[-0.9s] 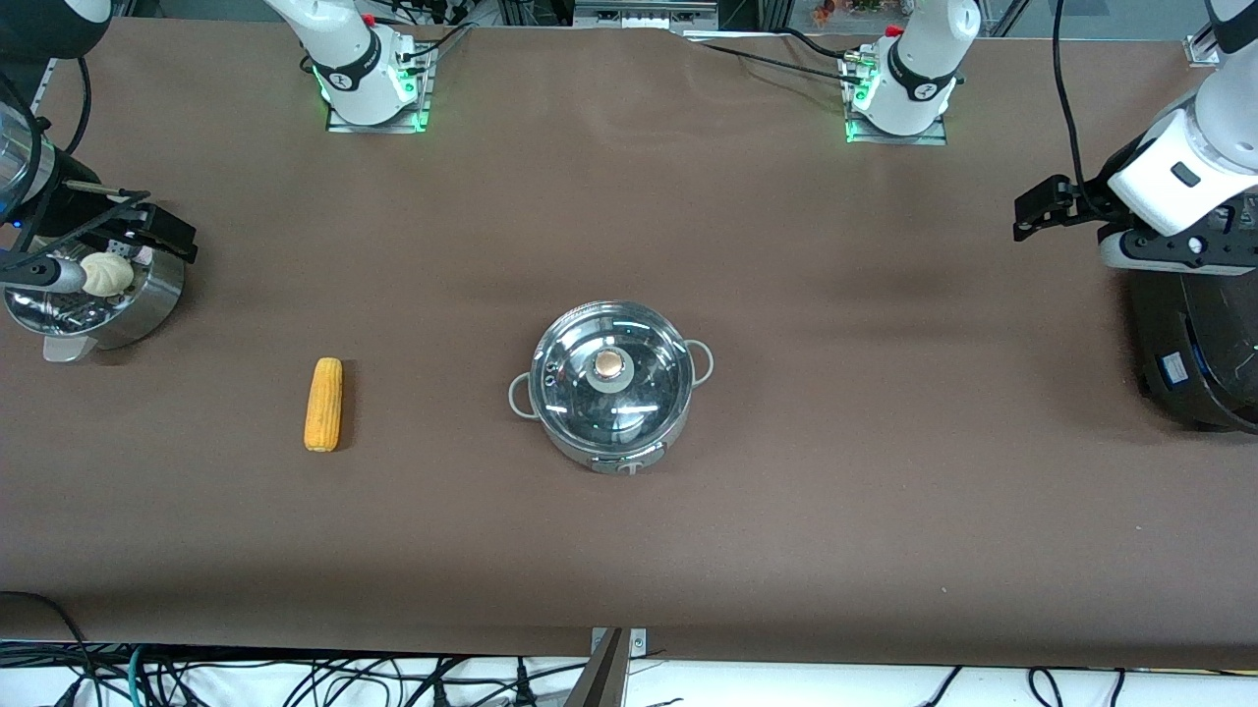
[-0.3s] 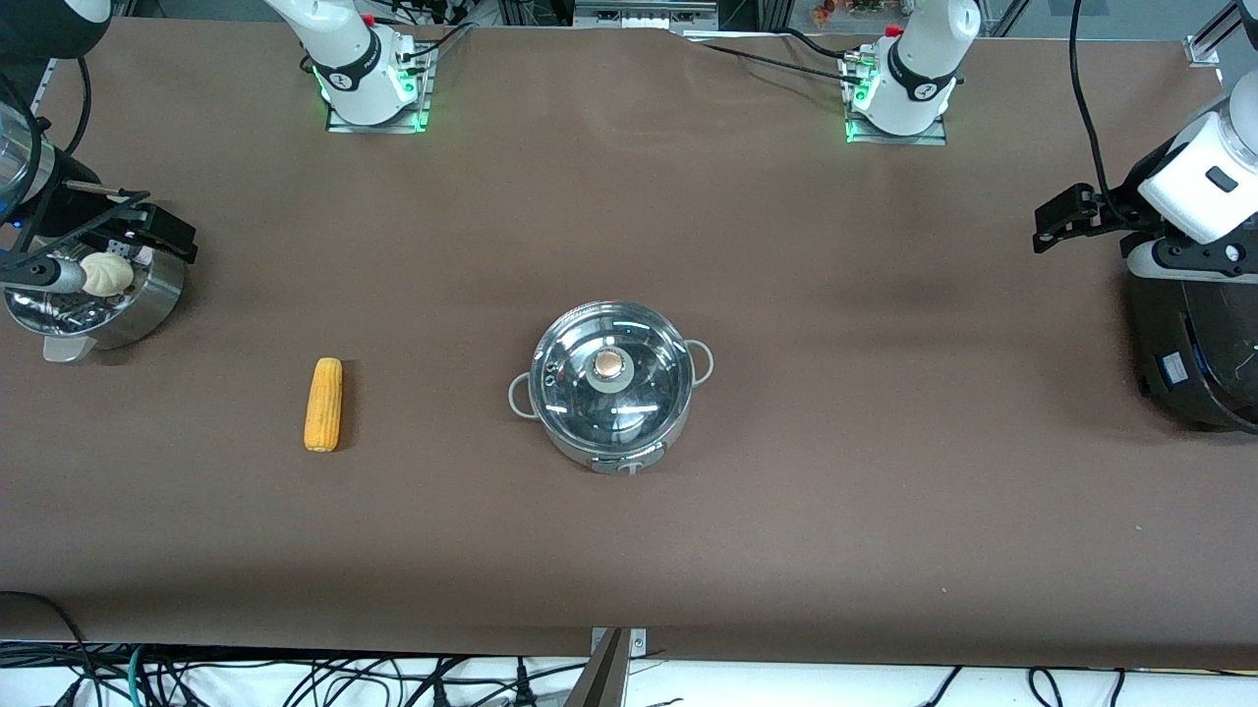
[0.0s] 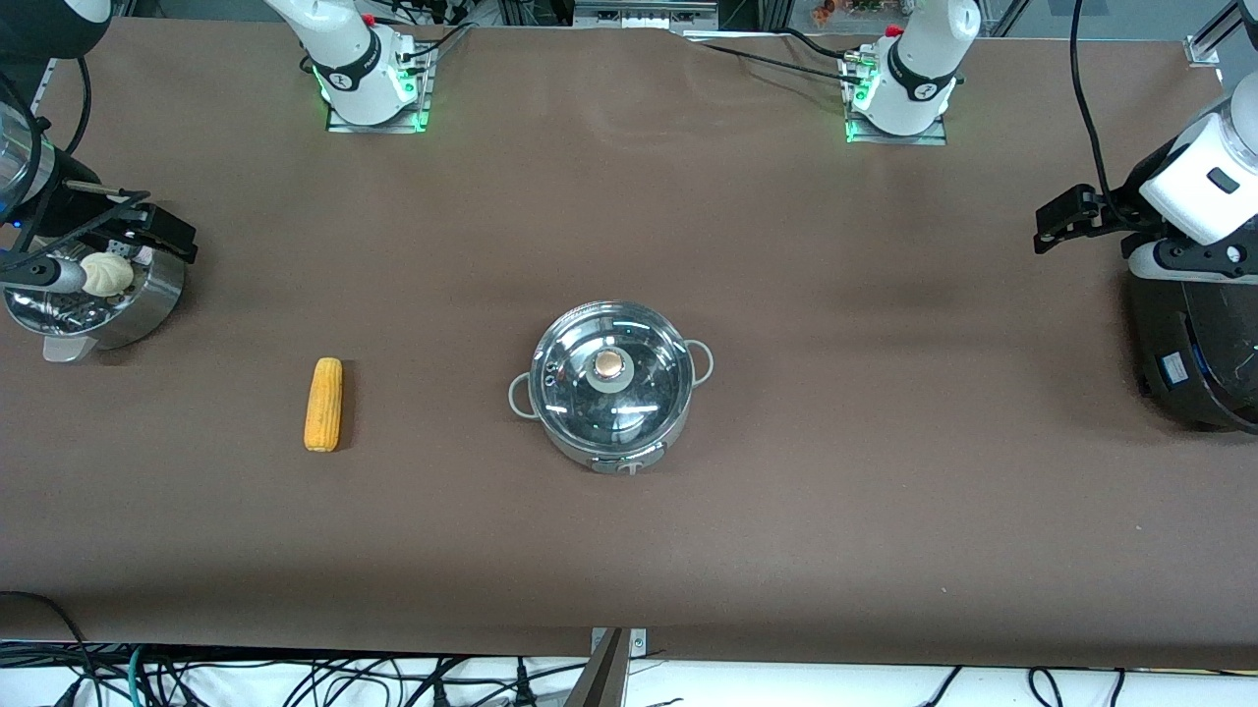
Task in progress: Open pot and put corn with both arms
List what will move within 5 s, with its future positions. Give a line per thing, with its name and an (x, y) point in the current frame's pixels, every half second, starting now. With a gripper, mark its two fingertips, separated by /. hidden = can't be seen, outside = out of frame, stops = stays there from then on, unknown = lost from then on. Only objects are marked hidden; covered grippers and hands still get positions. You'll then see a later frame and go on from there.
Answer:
robot's left gripper: (1039, 245)/(1120, 249) (1039, 244)/(1121, 249) (1039, 244)/(1121, 249) (1037, 244)/(1118, 249) (1036, 244)/(1118, 249) (1035, 244)/(1116, 249) (957, 244)/(1033, 260) (736, 329)/(800, 361) (625, 366)/(682, 394) (587, 358)/(645, 379) (580, 362)/(637, 383)
robot's right gripper: (109, 246)/(190, 256) (109, 246)/(190, 256) (109, 246)/(190, 256) (109, 246)/(190, 256) (109, 246)/(190, 256) (109, 246)/(189, 256) (120, 254)/(198, 264) (218, 354)/(283, 355) (261, 397)/(318, 394) (280, 418)/(332, 415) (284, 426)/(335, 424)

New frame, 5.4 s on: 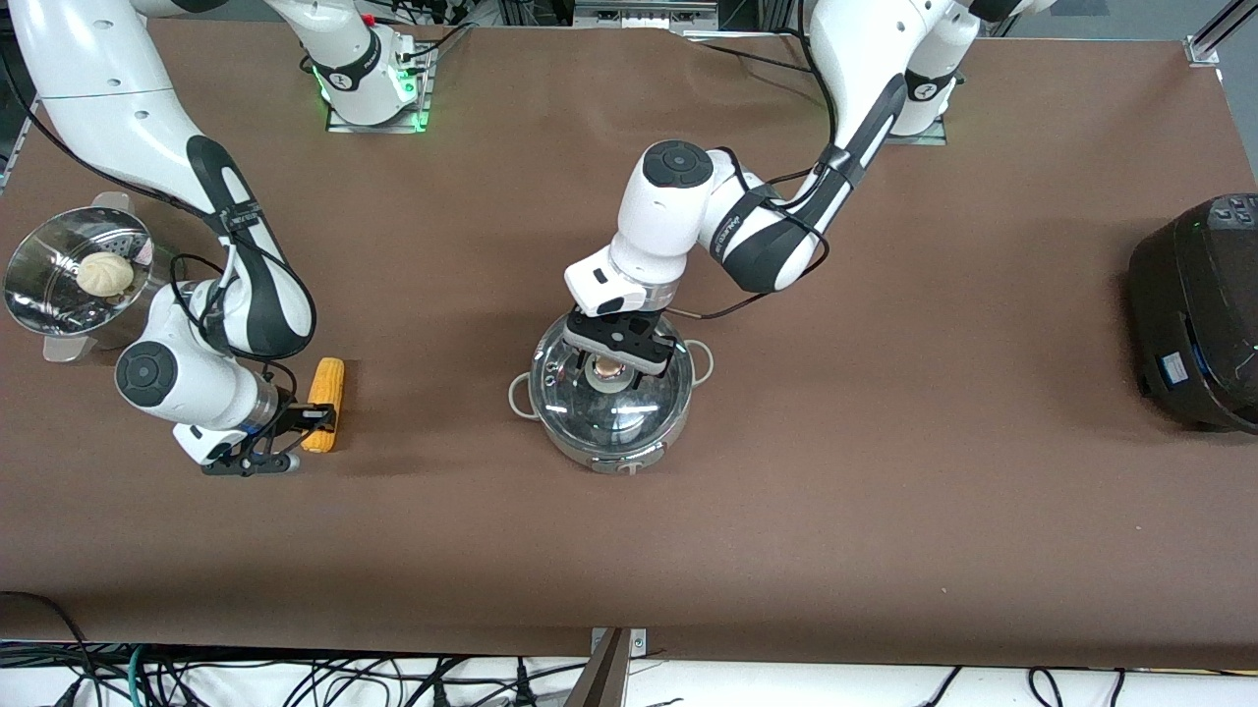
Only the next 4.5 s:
yellow corn cob: (324, 405) (325, 402) (326, 399) (404, 376) (494, 349) (570, 343) (595, 369) (614, 385) stops
glass pot lid with knob: (609, 375) (615, 374) (620, 373) (713, 379) (820, 386) (898, 393) (893, 399) stops
robot's left gripper: (580, 363)/(632, 382) (586, 366)/(618, 378) (597, 364)/(627, 374) (706, 348)/(742, 353) (872, 384)/(908, 393) (879, 390)/(909, 400) (887, 375)/(948, 393) (966, 301)/(1042, 310) (1019, 259)/(1102, 262) (1020, 245)/(1099, 246)
robot's right gripper: (305, 428)/(329, 427) (310, 428)/(326, 428) (314, 425)/(329, 425) (314, 405)/(329, 404) (437, 365)/(454, 366) (556, 368)/(573, 369) (579, 398)/(597, 399) (567, 371)/(623, 373) (331, 372)/(400, 369) (197, 342)/(266, 348)

